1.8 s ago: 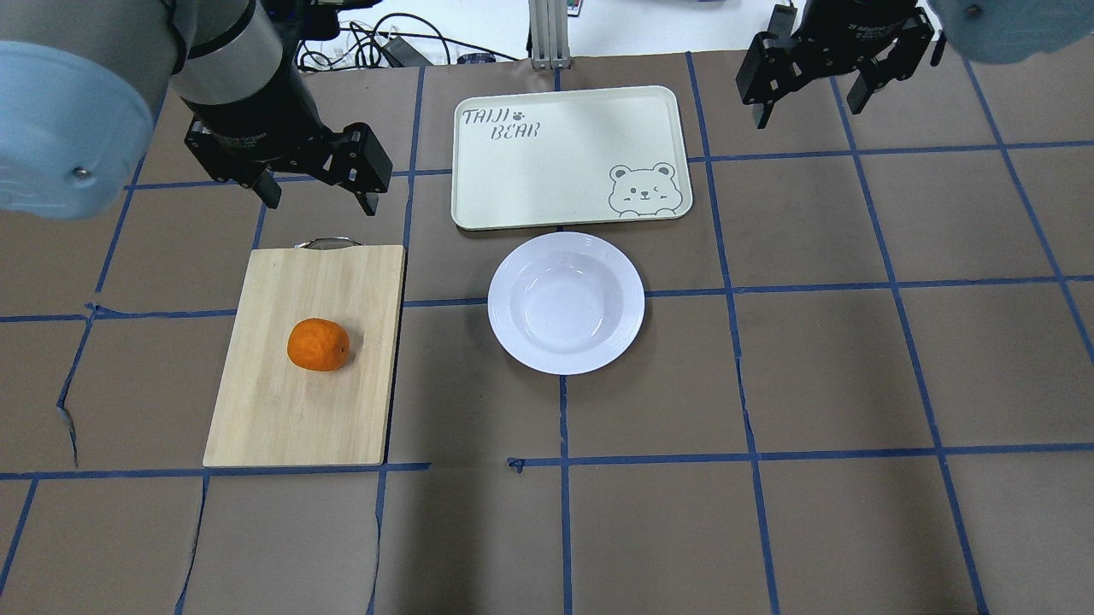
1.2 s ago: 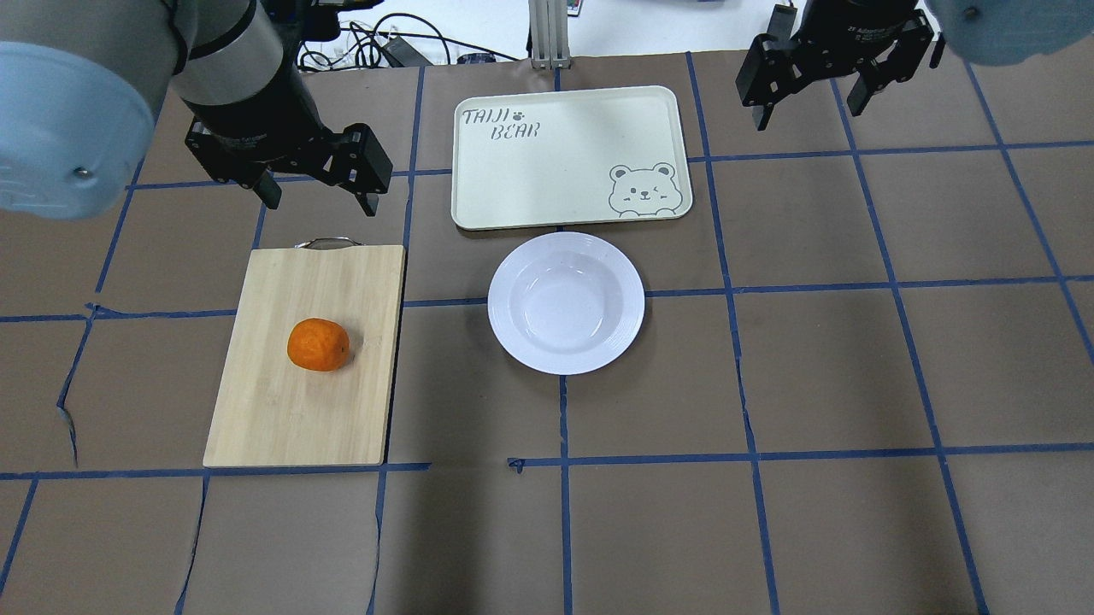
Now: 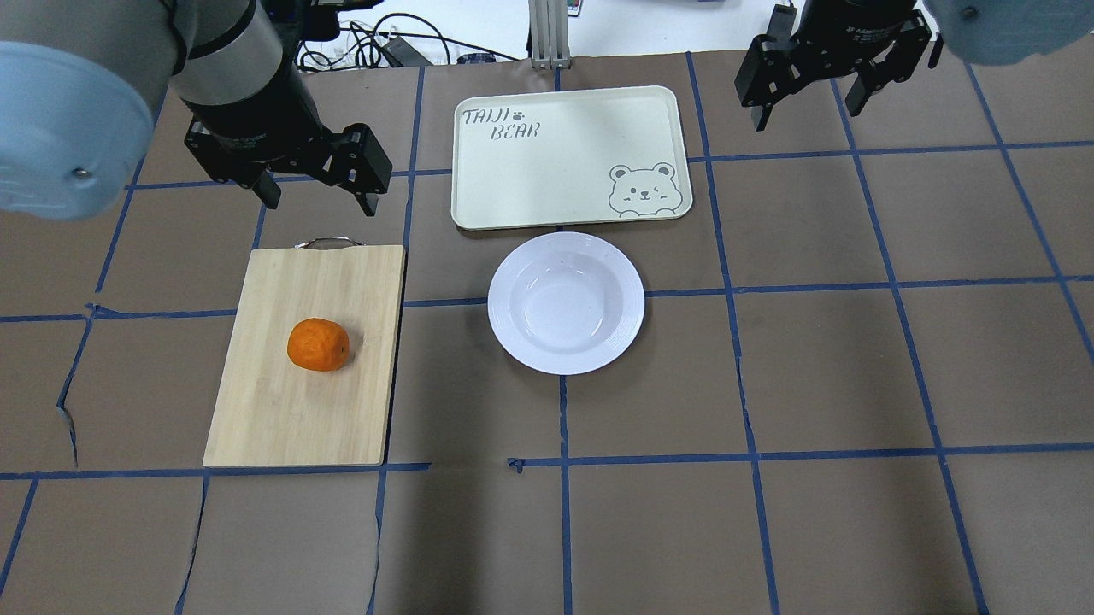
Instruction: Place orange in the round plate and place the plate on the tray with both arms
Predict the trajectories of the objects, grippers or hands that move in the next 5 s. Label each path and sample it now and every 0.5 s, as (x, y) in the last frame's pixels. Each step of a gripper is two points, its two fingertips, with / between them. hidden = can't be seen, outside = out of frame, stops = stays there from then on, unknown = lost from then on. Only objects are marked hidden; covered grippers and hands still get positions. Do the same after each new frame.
orange: (318, 345) (318, 345) (318, 345) (318, 345) (318, 345) (328, 339) (361, 318) (422, 301) (536, 301) (558, 298) (556, 282)
robot's left gripper: (280, 201)/(369, 207) (269, 226)/(354, 230) (265, 294)/(340, 293) (273, 324)/(341, 327) (278, 336)/(343, 342) (288, 343)/(344, 349) (313, 327)/(361, 328) (397, 305)/(447, 300) (513, 305)/(559, 292) (527, 305)/(585, 290) (460, 273)/(530, 273)
robot's right gripper: (760, 124)/(846, 111) (759, 120)/(845, 108) (760, 119)/(846, 107) (758, 119)/(844, 107) (757, 119)/(842, 107) (757, 120)/(842, 107) (757, 119)/(843, 107) (758, 119)/(844, 107) (759, 119)/(845, 107) (759, 118)/(844, 107) (732, 140)/(810, 137)

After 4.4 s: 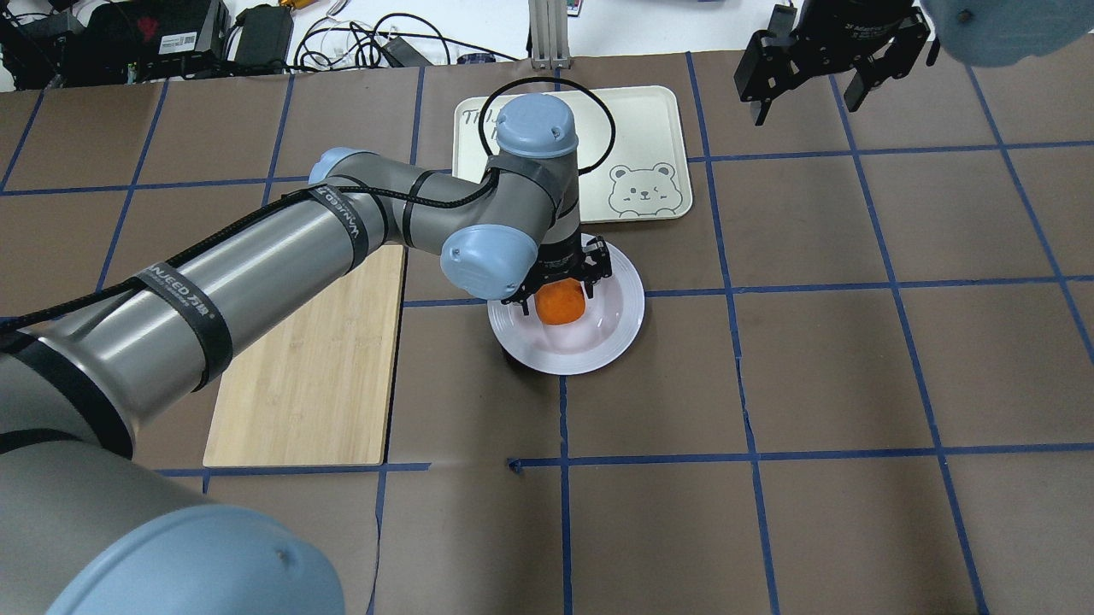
orange: (559, 301) (556, 282) (556, 282) (556, 282) (556, 282) (556, 282) (554, 281) (548, 279) (545, 252) (547, 199) (561, 137)
white round plate: (566, 302) (566, 302) (566, 302) (566, 302) (566, 302) (566, 302) (565, 302) (560, 300) (557, 273) (559, 220) (570, 151)
robot's left gripper: (529, 307)/(584, 292) (474, 277)/(542, 274) (370, 252)/(441, 258) (330, 210)/(410, 217) (306, 163)/(392, 171) (305, 156)/(391, 164) (307, 172)/(392, 180) stops
robot's right gripper: (759, 118)/(844, 107) (739, 133)/(819, 128) (674, 204)/(739, 216) (625, 261)/(680, 282) (603, 280)/(652, 305) (594, 293)/(642, 317) (588, 302)/(627, 321) (590, 308)/(619, 322) (601, 300)/(605, 302) (602, 228)/(606, 230) (613, 160)/(616, 163)

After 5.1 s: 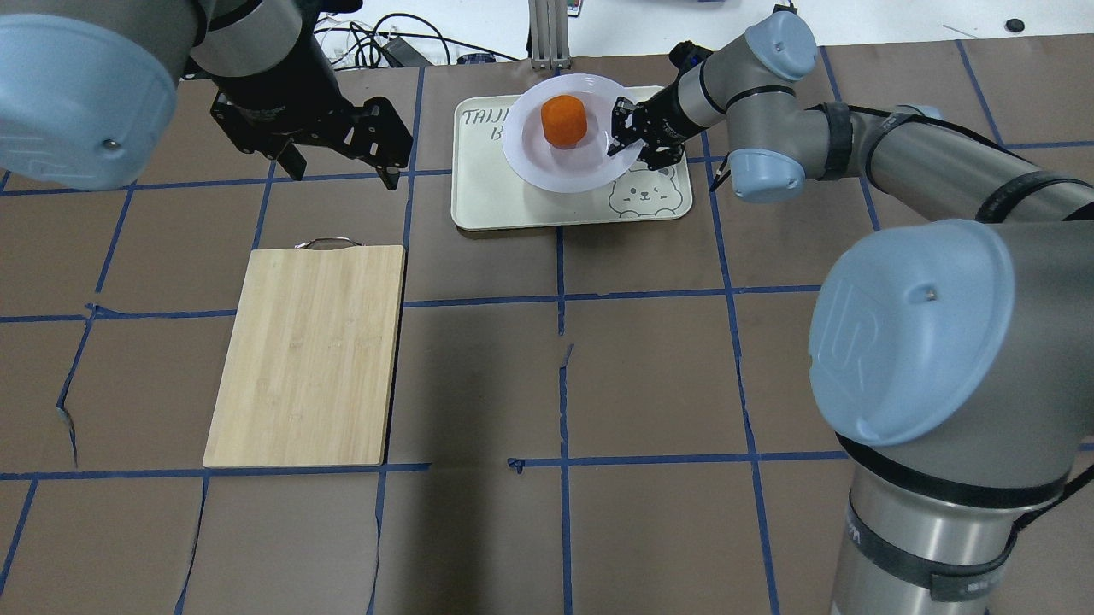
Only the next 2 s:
robot's right gripper: (612, 150)/(615, 153) (614, 152)/(618, 155) (627, 129)/(670, 152) (688, 104)/(753, 118) (721, 119)/(803, 115)

